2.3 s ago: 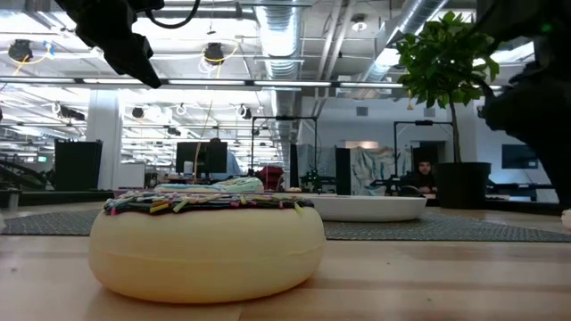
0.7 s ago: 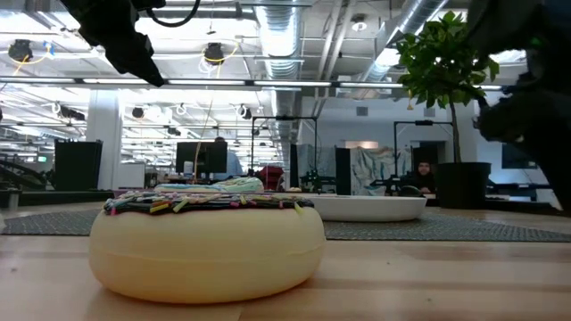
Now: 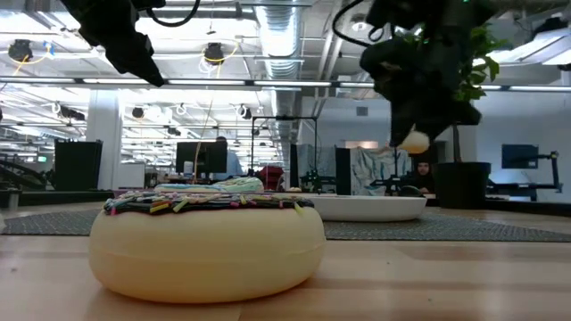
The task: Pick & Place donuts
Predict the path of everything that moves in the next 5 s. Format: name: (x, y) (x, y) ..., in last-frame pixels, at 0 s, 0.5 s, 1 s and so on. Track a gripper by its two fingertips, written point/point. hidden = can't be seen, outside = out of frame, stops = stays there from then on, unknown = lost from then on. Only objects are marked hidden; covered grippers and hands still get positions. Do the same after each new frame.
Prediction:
small cream-colored pastry: (413, 142) (374, 185) (379, 196) hidden hidden hidden hidden hidden hidden hidden hidden
robot's left gripper: (164, 84)/(158, 73) (163, 84)/(158, 73) (163, 85)/(159, 73) (164, 85)/(160, 73) (163, 85)/(160, 73) (163, 85)/(160, 73) (163, 85)/(160, 73) (160, 84)/(153, 71) (169, 78)/(159, 67) (234, 72)/(230, 62) (286, 94)/(283, 79)
robot's right gripper: (396, 149)/(411, 157) (360, 191)/(373, 194) (365, 204)/(383, 204) (366, 202)/(388, 202) (370, 203)/(392, 203) (370, 203)/(393, 203) (363, 146)/(385, 155) (419, 85)/(427, 103) (496, 123)/(486, 133) outside outside

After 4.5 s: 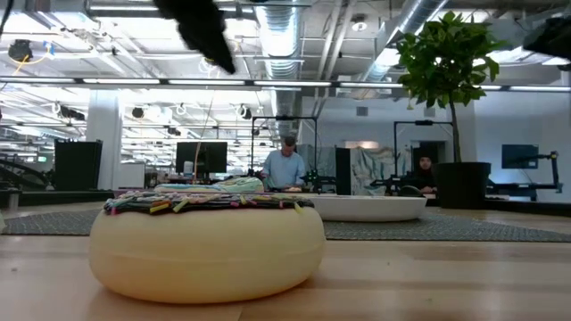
chocolate donut with sprinkles: (207, 247) (207, 247) (207, 247) (204, 248) (187, 243) (167, 211) (188, 131) (172, 143) (169, 174) (171, 187) (172, 190)
robot's left gripper: (234, 72)/(230, 62) (286, 94)/(283, 79) (256, 142)/(241, 132) (242, 195)/(220, 192) (235, 250)/(214, 261) (222, 246)/(206, 252) (216, 115)/(209, 115) (176, 146)/(173, 146) (179, 180)/(178, 180) (183, 192)/(181, 192) (180, 193)/(179, 193)
robot's right gripper: outside outside outside outside outside outside outside outside (524, 165)/(520, 165) (500, 167)/(500, 166) (497, 167)/(497, 167)

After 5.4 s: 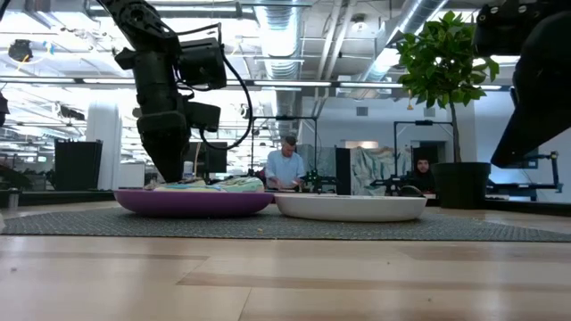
robot's left gripper: (179, 194)/(178, 193) (179, 180)/(179, 178) (175, 147)/(181, 140) (162, 115)/(164, 96) (130, 95)/(117, 69) (81, 83)/(17, 57) (46, 105)/outside (27, 143)/outside outside (28, 149)/outside (39, 148)/outside
robot's right gripper: (497, 167)/(497, 167) (503, 167)/(502, 166) (505, 167)/(500, 165) (501, 177)/(498, 177) (446, 165)/(450, 170) (430, 164)/(437, 170) (432, 164)/(439, 170) (440, 166)/(448, 173) (437, 164)/(445, 172) stops

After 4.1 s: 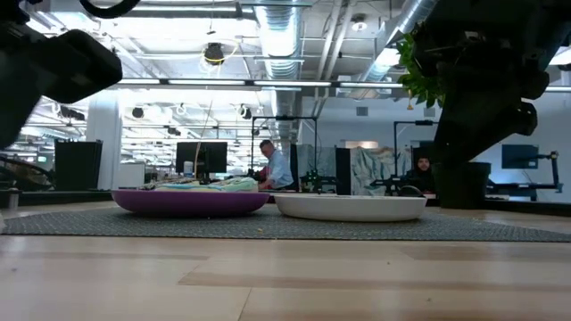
robot's left gripper: outside (31, 149)/outside (54, 149)/outside (22, 201)/outside (17, 205)/outside (8, 208)/outside outside outside stops

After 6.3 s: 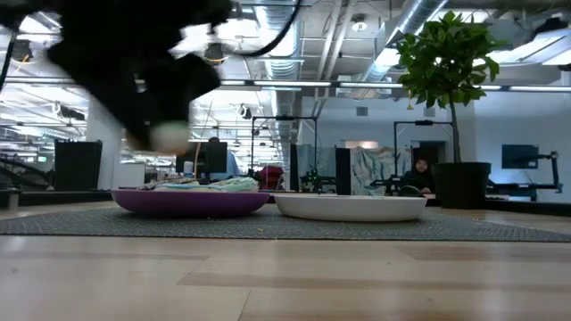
small cream-colored pastry: (161, 137) (241, 156) (320, 174) (365, 187) (357, 190) hidden hidden hidden hidden hidden hidden
robot's left gripper: (177, 160)/(141, 157) (321, 84)/(324, 74) (372, 163)/(378, 167) (374, 193)/(382, 195) (367, 196)/(376, 196) (358, 199)/(368, 199) (355, 199)/(368, 200) (352, 184)/(368, 180) (355, 134)/(374, 117) (363, 98)/(368, 71) (334, 127)/(334, 103)
robot's right gripper: outside outside outside outside outside outside outside outside outside outside (508, 128)/(508, 128)

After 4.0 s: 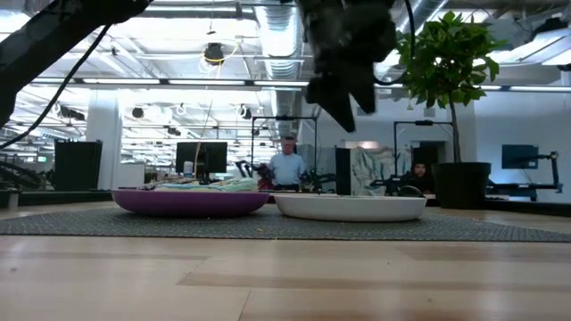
robot's left gripper: (355, 134)/(374, 117) (363, 98)/(368, 71) (334, 127)/(334, 103) (242, 94)/(236, 76) (185, 79)/(174, 60) (156, 66)/(142, 43) (154, 73)/(136, 55) (155, 84)/(139, 67) stops
robot's right gripper: outside outside (508, 128)/(508, 128) (403, 117)/(403, 117) (358, 117)/(358, 117) (346, 116)/(346, 116) (343, 121)/(343, 121) (342, 122)/(342, 122) (345, 127)/(345, 127) (391, 115)/(391, 115) (427, 89)/(427, 89)

